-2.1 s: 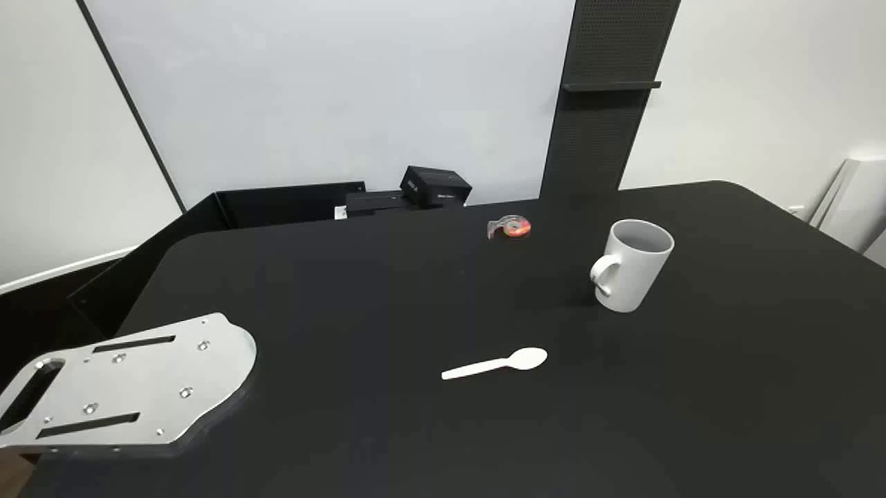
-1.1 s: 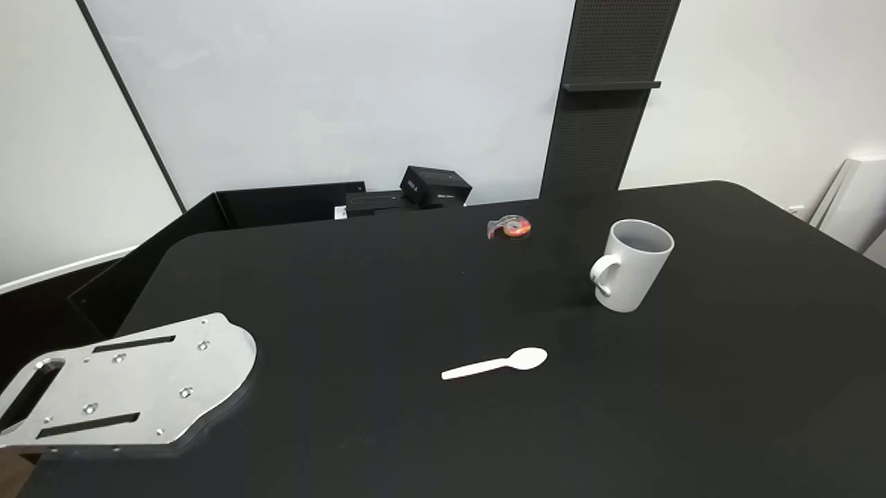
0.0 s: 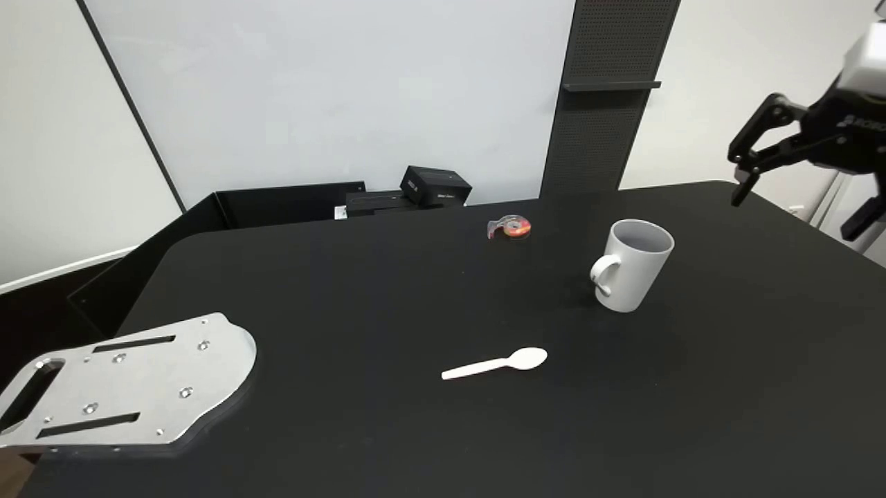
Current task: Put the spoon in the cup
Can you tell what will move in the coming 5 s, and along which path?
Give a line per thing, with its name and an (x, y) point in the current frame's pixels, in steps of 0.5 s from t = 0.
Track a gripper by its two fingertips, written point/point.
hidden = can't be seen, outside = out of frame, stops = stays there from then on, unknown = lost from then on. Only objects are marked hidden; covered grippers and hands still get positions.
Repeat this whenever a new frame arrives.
gripper: (840, 230)/(738, 200) (737, 236)/(660, 199) (653, 255)/(589, 214) (611, 287)/(549, 244) (608, 287)/(546, 244) (610, 289)/(548, 246) (607, 310)/(562, 262) (602, 355)/(560, 306) (581, 362)/(540, 315) (550, 376)/(512, 329) (520, 391)/(485, 342)

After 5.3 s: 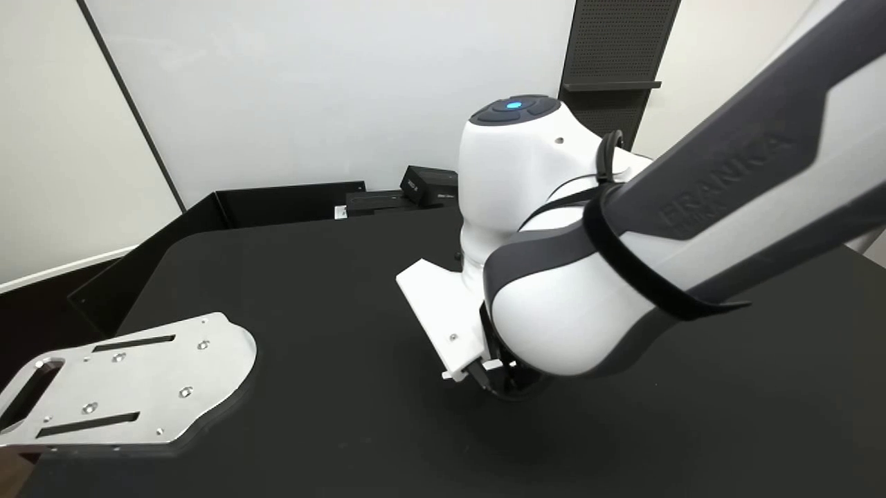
white plastic spoon: (497, 364) (497, 364) (516, 344) hidden hidden hidden (617, 188) (645, 141) (665, 137) (668, 159) (672, 181)
gripper: (510, 385)/(485, 348) (499, 370)/(491, 358) (516, 353)/(511, 347) (547, 303)/(540, 298) (564, 259)/(557, 255) (588, 223)/(579, 220) (629, 173)/(620, 170) (652, 137)/(643, 134) (677, 133)/(667, 131) (694, 154)/(684, 152) (692, 177)/(682, 174)

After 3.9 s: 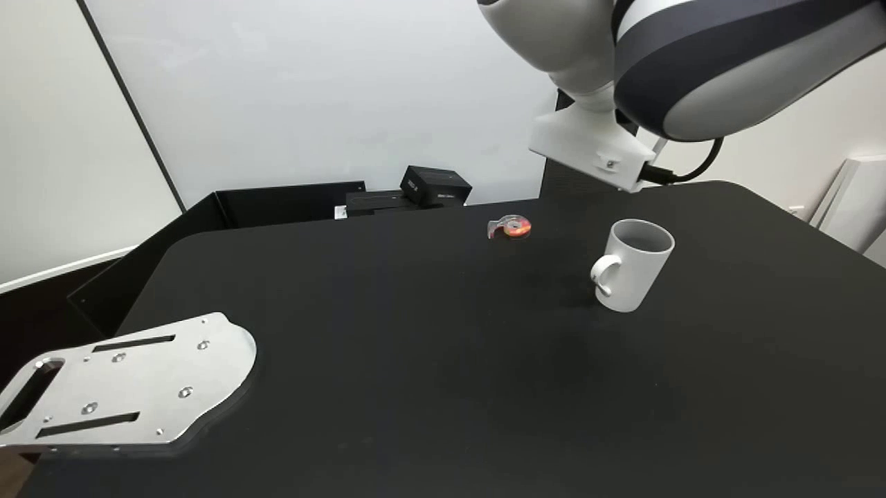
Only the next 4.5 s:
white plastic spoon: (664, 134) (668, 156) (671, 178) (672, 199) (664, 219) (650, 238) (633, 255) hidden hidden (623, 261)
gripper: (673, 132)/(664, 130) (692, 151)/(682, 148) (693, 174)/(684, 172) (685, 186)/(676, 183) (675, 207)/(667, 204) (679, 212)/(659, 205) (683, 206)/(632, 187) (639, 212)/(576, 192) (621, 234)/(543, 224) (624, 263)/(539, 267)

